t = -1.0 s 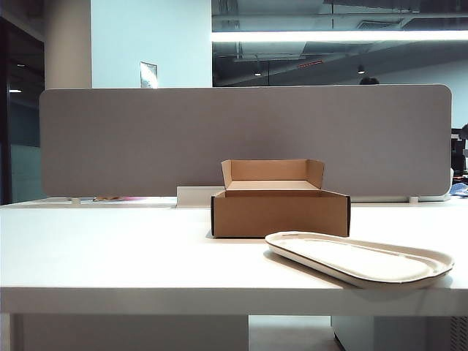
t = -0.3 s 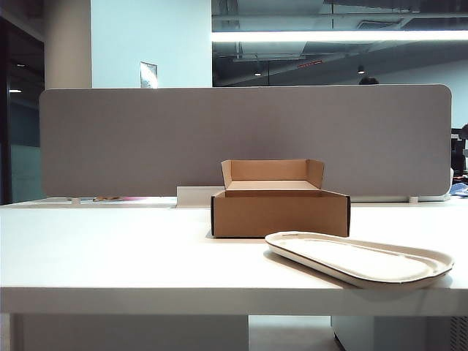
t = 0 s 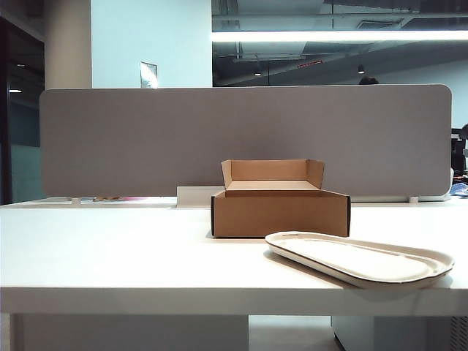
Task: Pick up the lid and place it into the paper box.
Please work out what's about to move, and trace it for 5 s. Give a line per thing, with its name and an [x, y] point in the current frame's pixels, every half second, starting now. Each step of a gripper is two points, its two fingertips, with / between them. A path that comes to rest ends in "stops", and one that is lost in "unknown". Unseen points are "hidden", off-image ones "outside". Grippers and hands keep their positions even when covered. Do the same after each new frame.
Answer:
beige oblong lid: [359, 259] [359, 259] [359, 259] [359, 259] [359, 259] [359, 259] [359, 259] [359, 259] [359, 259] [352, 259] [335, 237]
robot's right gripper: outside outside outside outside [451, 120]/[466, 126] [419, 182]/[458, 205] [416, 218]/[457, 246] [421, 244]/[459, 269] [420, 248]/[456, 273] [430, 254]/[437, 259] [421, 248]/[423, 249]

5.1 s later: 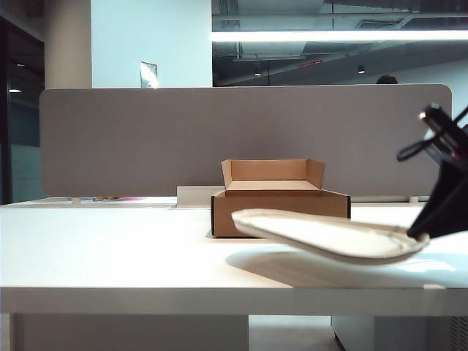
beige oblong lid: [333, 235] [289, 143] [295, 134] [292, 166] hidden hidden hidden hidden hidden hidden hidden
robot's right gripper: [415, 241]/[418, 243] [360, 145]/[361, 146] [350, 122]/[352, 122] [339, 163]/[341, 164] [330, 160]/[346, 164] [354, 110]/[355, 110] [434, 77]/[435, 77] outside outside outside outside

